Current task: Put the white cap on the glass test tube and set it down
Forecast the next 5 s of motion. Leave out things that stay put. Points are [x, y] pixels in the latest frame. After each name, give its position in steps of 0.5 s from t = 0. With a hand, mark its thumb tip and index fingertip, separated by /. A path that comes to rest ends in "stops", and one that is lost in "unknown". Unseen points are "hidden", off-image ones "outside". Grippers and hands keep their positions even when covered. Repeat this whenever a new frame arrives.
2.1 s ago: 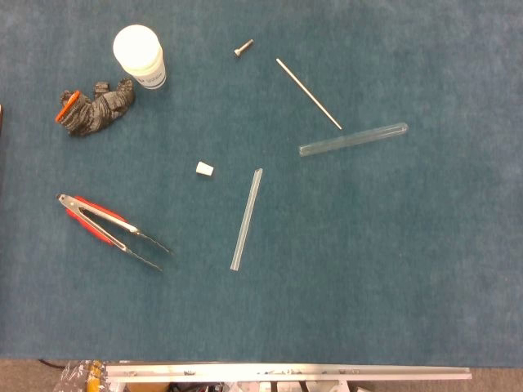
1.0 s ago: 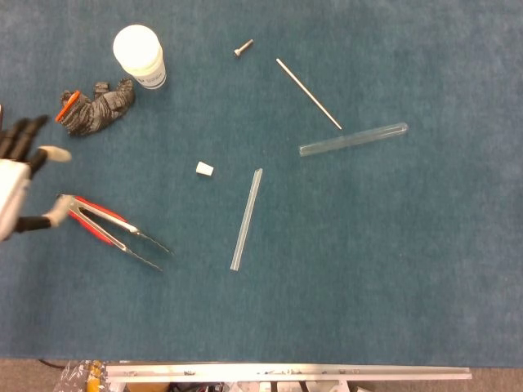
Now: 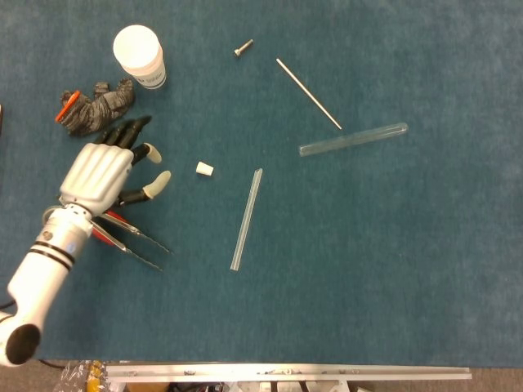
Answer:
white cap: [204, 169] [204, 169] [204, 169] [204, 169] [208, 170] [212, 171] [216, 171] stops
left robot hand: [168, 174]/[159, 160] [178, 167]/[164, 157] [191, 170]/[177, 161] [203, 173]/[190, 164] [215, 174]/[201, 166] [223, 177]/[208, 169] [229, 180]/[215, 170] [226, 181]/[212, 159] [207, 198]/[219, 163] [214, 191]/[225, 161] [211, 188]/[220, 164]

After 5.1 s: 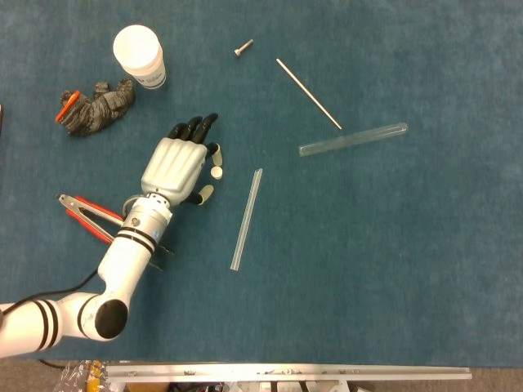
white cap: [217, 172] [217, 172] [217, 172] [209, 170] [197, 165] [149, 158] [118, 164] [104, 171] [94, 175] [96, 176] [98, 178]
left robot hand: [211, 187]/[219, 164] [215, 185]/[222, 166] [216, 181]/[222, 167] [209, 178]/[214, 164] [197, 173]/[202, 158] [149, 167]/[154, 151] [117, 173]/[122, 156] [105, 180]/[108, 163] [95, 184]/[98, 167] [96, 185]/[100, 167] [99, 187]/[102, 169]
right robot hand: outside outside outside outside outside [485, 154]/[473, 125] [432, 149]/[421, 128] [387, 149]/[376, 131] [365, 148]/[355, 131] [355, 149]/[344, 132] [354, 147]/[347, 135]

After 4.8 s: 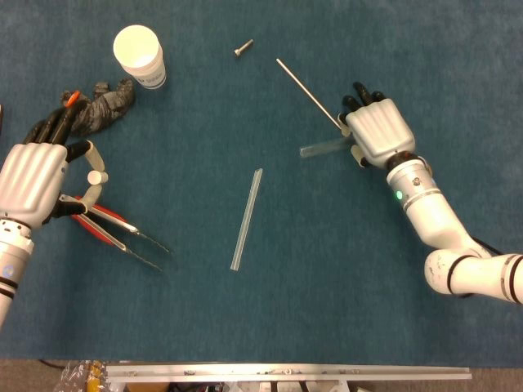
white cap: [97, 177] [100, 178] [96, 174] [83, 152] [91, 138] [89, 130] [102, 130] [119, 135] [130, 139] [139, 142] [139, 142]
glass test tube: [354, 140] [355, 140] [351, 139] [318, 136] [282, 136] [250, 143] [227, 146] [208, 151] [195, 152] stops
left robot hand: [98, 186]/[101, 169] [101, 187]/[104, 170] [97, 183]/[101, 166] [84, 162]/[87, 144] [91, 147]/[92, 129] [89, 139]/[90, 121] [102, 138]/[103, 121] [119, 144]/[121, 126] [130, 147]/[131, 130] [138, 150]/[140, 134] [138, 150]/[141, 133]
right robot hand: [354, 148]/[346, 135] [355, 147]/[347, 135] [350, 146]/[344, 134] [313, 144]/[307, 130] [277, 145]/[270, 131] [246, 149]/[239, 136] [223, 151]/[218, 138] [205, 157]/[199, 143] [193, 159]/[187, 146] stops

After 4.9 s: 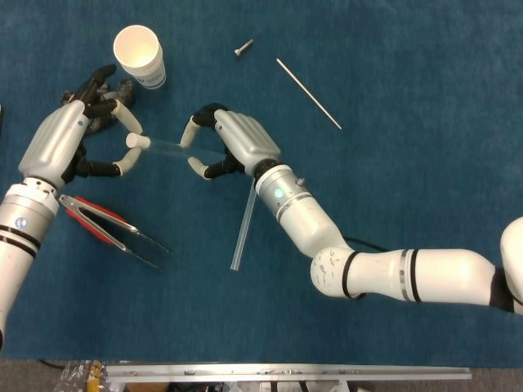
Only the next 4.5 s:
white cap: [138, 141] [143, 143] [140, 146] [141, 167] [186, 173] [199, 186] stops
glass test tube: [193, 152] [192, 152] [193, 151] [197, 150] [237, 152] [246, 159] stops
left robot hand: [137, 149]/[140, 132] [143, 150]/[145, 134] [140, 153]/[145, 122] [127, 156]/[132, 101] [91, 156]/[99, 99] [65, 156]/[71, 98] [62, 158]/[66, 100] [52, 159]/[56, 101] [24, 163]/[26, 105] outside
right robot hand: [190, 159]/[184, 146] [187, 158]/[181, 145] [189, 157]/[183, 144] [203, 156]/[196, 144] [241, 158]/[235, 145] [248, 166]/[240, 153] [253, 168]/[238, 147] [290, 147]/[266, 106] [406, 131]/[387, 82] [517, 150]/[511, 96]

